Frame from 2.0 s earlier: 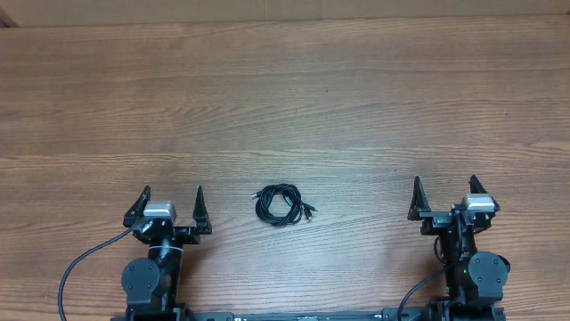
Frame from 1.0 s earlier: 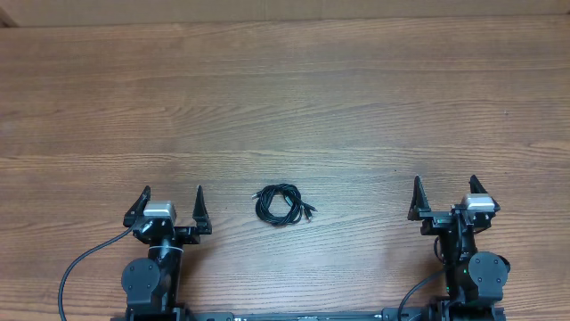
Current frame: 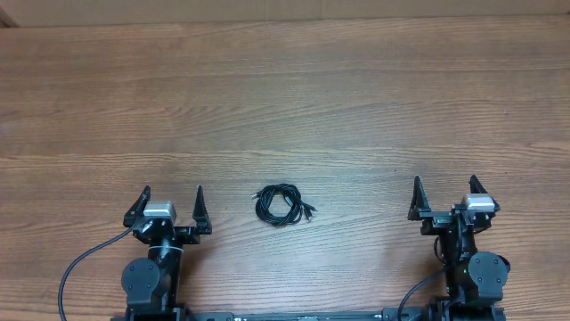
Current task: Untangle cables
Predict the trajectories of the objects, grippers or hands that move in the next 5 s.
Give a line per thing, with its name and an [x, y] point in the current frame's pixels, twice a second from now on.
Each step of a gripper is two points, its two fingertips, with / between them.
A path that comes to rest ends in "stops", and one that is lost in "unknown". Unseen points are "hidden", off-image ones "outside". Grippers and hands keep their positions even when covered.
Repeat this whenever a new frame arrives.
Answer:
coiled black cable bundle: [281, 204] [281, 204] [281, 204] [281, 204] [281, 204] [281, 204] [281, 204] [281, 204] [280, 210] [289, 214] [284, 205]
robot's left gripper: [150, 188]/[198, 188] [150, 188]/[198, 188] [152, 188]/[200, 188] [159, 176]/[205, 183] [162, 179]/[206, 183] [178, 142]/[220, 136] [260, 144]/[298, 144] [242, 213]/[271, 198] [263, 224]/[266, 221] [271, 226]/[277, 221] [261, 189]/[268, 189]

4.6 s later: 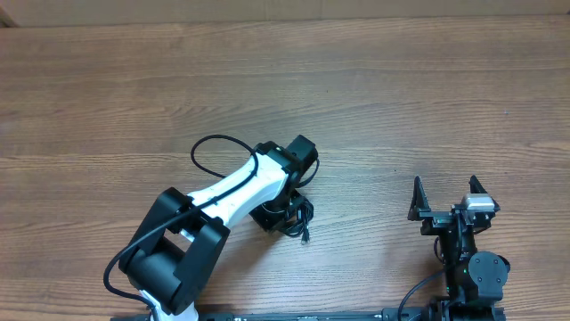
coiled black cable bundle: [291, 215] [283, 203] [276, 192] [277, 185] [281, 179] [289, 172] [296, 165] [300, 163] [299, 158] [321, 163] [319, 171]
robot's left gripper: [276, 224]/[276, 224] [249, 176]/[275, 182] [242, 185]/[276, 187] [259, 195]/[260, 195] [268, 154]/[269, 154] [278, 169]/[279, 169] [284, 178]/[285, 177] [290, 180]/[290, 179] [282, 167]/[283, 166] [303, 166]/[305, 166] [301, 172]/[302, 172]
robot's right gripper: [419, 178]/[469, 177] [419, 178]/[469, 177] [419, 178]/[469, 177] [405, 181]/[436, 179] [383, 199]/[405, 206] [367, 190]/[376, 187] [330, 192]/[339, 203] [306, 178]/[308, 184] [311, 177]/[312, 178] [316, 176]/[316, 177] [316, 176]/[316, 176]

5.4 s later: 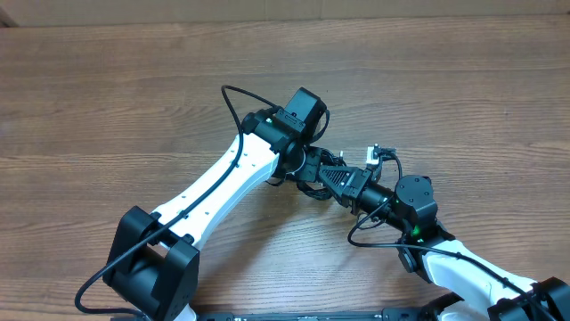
coiled black cable bundle: [321, 175] [325, 180] [332, 180] [331, 171] [295, 156] [282, 167] [288, 177] [304, 183] [303, 162] [286, 145] [281, 143]
robot's left gripper: [304, 173]/[305, 174] [313, 179]/[314, 179] [321, 175]/[322, 175] [336, 161]/[337, 161] [272, 141]/[273, 140] [272, 162]/[272, 160] [280, 170]/[280, 169] [295, 178]/[295, 178] [297, 159]/[297, 158] [275, 139]/[275, 138] [265, 141]/[266, 141]
robot's right gripper: [319, 169]/[319, 169] [327, 173]/[327, 173] [329, 176]/[329, 176] [331, 164]/[337, 175] [346, 153]/[358, 174] [311, 183]/[323, 194] [302, 190]/[313, 198] [302, 192]/[309, 198] [299, 210]/[299, 210] [298, 239]/[298, 239] [327, 196]/[327, 196]

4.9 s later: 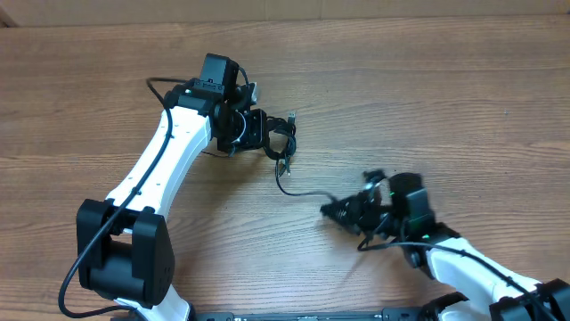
coiled black cable bundle: [281, 142] [280, 147] [313, 173] [316, 184] [319, 186] [322, 187] [312, 159] [302, 157] [296, 164] [297, 159] [314, 160]
robot's left gripper: [266, 141]/[267, 141] [270, 144]/[271, 144] [301, 175]/[301, 175] [300, 182]/[300, 182] [304, 180]/[307, 190] [310, 167]/[317, 180] [306, 157]/[307, 158] [288, 152]/[289, 152] [283, 164]/[284, 163] [277, 154]/[278, 154] [300, 152]/[301, 153]
robot's right gripper: [323, 209]/[323, 209] [326, 182]/[331, 186] [324, 187]/[336, 180] [325, 187]/[337, 181] [328, 189]/[329, 189] [328, 189]/[329, 189] [327, 180]/[337, 187] [297, 199]/[317, 199] [303, 190]/[306, 190] [310, 170]/[310, 170] [327, 151]/[327, 151]

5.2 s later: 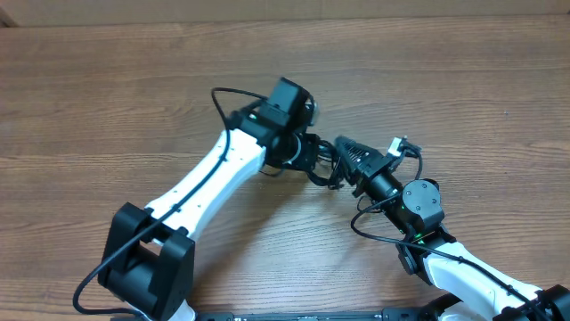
coiled black cable bundle: [324, 164] [320, 157] [291, 150] [266, 144] [276, 153] [282, 156] [290, 161] [299, 169] [308, 177] [318, 182] [304, 167]
robot's left gripper: [312, 160]/[313, 160] [310, 157]/[311, 157] [275, 144]/[275, 144] [249, 146]/[250, 145] [267, 160]/[267, 159] [276, 168]/[277, 167] [267, 161]/[267, 161] [272, 163]/[272, 163] [298, 175]/[299, 175] [305, 182]/[306, 182] [294, 166]/[294, 165]
robot's right gripper: [339, 139]/[339, 139] [355, 127]/[355, 127] [334, 155]/[350, 175] [293, 205]/[319, 196] [287, 215]/[306, 201] [294, 212]/[303, 206] [289, 211]/[289, 211] [291, 180]/[291, 180] [314, 152]/[314, 152] [322, 148]/[322, 148] [310, 176]/[319, 178]

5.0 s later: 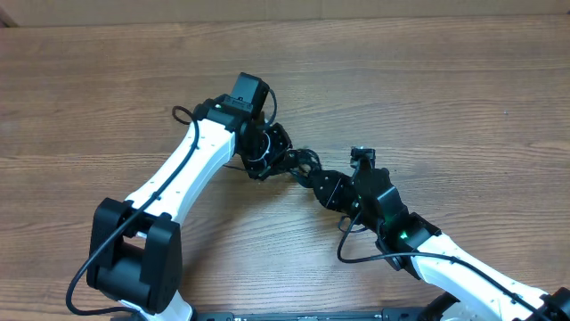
coiled black cable bundle: [304, 167] [294, 159] [297, 160] [304, 163] [306, 164] [291, 152] [277, 141] [268, 136] [269, 140] [280, 146] [290, 147]
robot's left gripper: [294, 166]/[294, 165] [288, 164]/[289, 161] [295, 167]/[295, 166] [301, 168]/[301, 168] [303, 169]/[303, 169] [267, 139]/[267, 139] [259, 139]/[259, 139] [254, 141]/[254, 141] [250, 147]/[251, 147] [269, 154]/[270, 154] [271, 154]/[271, 154]
robot's right gripper: [310, 176]/[319, 178] [304, 190]/[336, 194] [296, 185]/[318, 194] [299, 174]/[308, 180] [309, 178]/[309, 178] [296, 216]/[296, 216] [281, 221]/[309, 226] [304, 193]/[330, 206] [305, 192]/[331, 204] [306, 192]/[331, 204] [316, 183]/[339, 199]

